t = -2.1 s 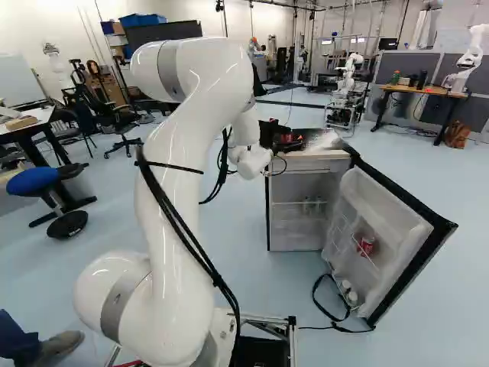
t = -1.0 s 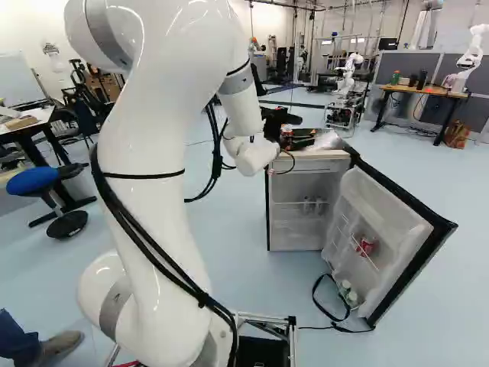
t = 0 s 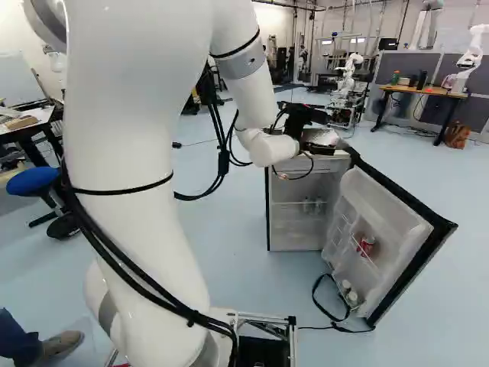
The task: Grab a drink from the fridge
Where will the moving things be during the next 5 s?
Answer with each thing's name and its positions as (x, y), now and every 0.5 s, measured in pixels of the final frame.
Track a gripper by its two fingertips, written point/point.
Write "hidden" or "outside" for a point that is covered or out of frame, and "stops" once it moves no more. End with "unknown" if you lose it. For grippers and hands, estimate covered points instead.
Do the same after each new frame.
black two-finger gripper: (334, 150)/(288, 120) (346, 151)/(300, 121) (362, 148)/(316, 120) (378, 142)/(334, 117) (390, 147)/(347, 121) (396, 155)/(352, 128) (410, 154)/(364, 131) (421, 159)/(375, 139) (430, 170)/(385, 150) (439, 181)/(395, 160) (446, 192)/(403, 170)

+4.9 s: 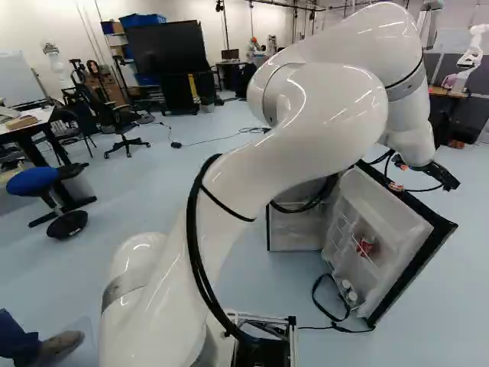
black mini fridge door: (383, 239) (383, 239) (383, 239) (375, 240) (364, 242) (348, 241) (332, 238) (324, 234) (317, 231) (314, 227) (313, 223)
black two-finger gripper: (446, 190)/(403, 167) (445, 203)/(403, 179) (436, 213)/(392, 188) (433, 218)/(387, 194) (431, 226)/(384, 203) (419, 229)/(374, 206) (403, 228)/(359, 203) (388, 227)/(344, 202) (373, 225)/(329, 200) (359, 223)/(316, 197) (347, 218)/(311, 195)

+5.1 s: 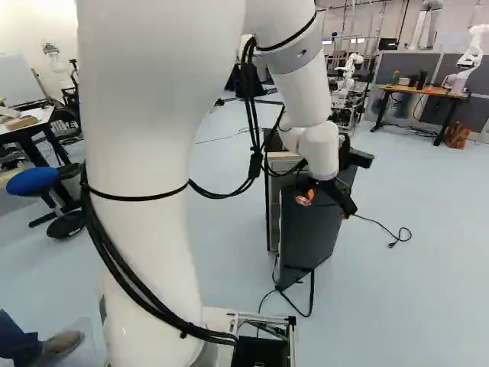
black mini fridge door: (313, 222) (312, 219) (311, 216) (311, 216) (311, 216) (311, 216) (311, 214) (310, 213) (310, 211) (310, 208) (309, 207)
black two-finger gripper: (345, 217)/(309, 194) (339, 204)/(305, 185) (334, 192)/(299, 175) (331, 197)/(295, 176) (328, 198)/(289, 177) (325, 193)/(284, 175) (318, 189)/(278, 174) (315, 189)/(274, 176) (314, 185)/(273, 174) (314, 179)/(273, 170) (314, 176)/(274, 167)

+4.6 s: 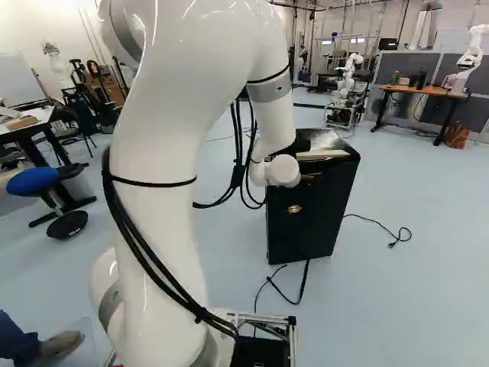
black two-finger gripper: (314, 178)/(274, 169) (314, 176)/(274, 166) (315, 173)/(274, 164) (314, 172)/(273, 161) (312, 173)/(270, 162) (309, 175)/(268, 163) (306, 173)/(264, 160) (304, 164)/(261, 152) (305, 153)/(262, 143) (305, 145)/(264, 136) (304, 143)/(266, 135)

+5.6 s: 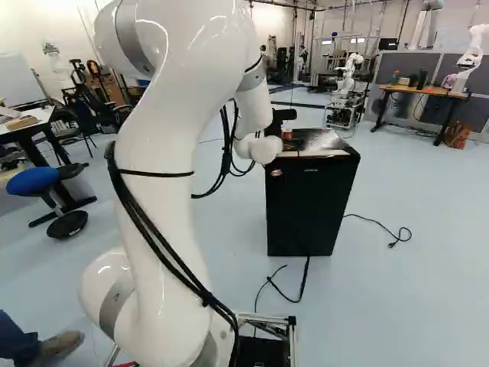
red soda can: (287, 140) (288, 139) (288, 139) (288, 135) (288, 129) (285, 128) (278, 129) (267, 134) (252, 143) (238, 155) (230, 166)
black two-finger gripper: (303, 141)/(268, 134) (301, 141)/(273, 136) (298, 141)/(278, 137) (296, 138)/(280, 135) (296, 131)/(280, 128) (294, 130)/(278, 127) (287, 132)/(271, 128) (276, 137)/(260, 133) (261, 145)/(244, 141) (248, 156)/(230, 153) (239, 168)/(221, 164)

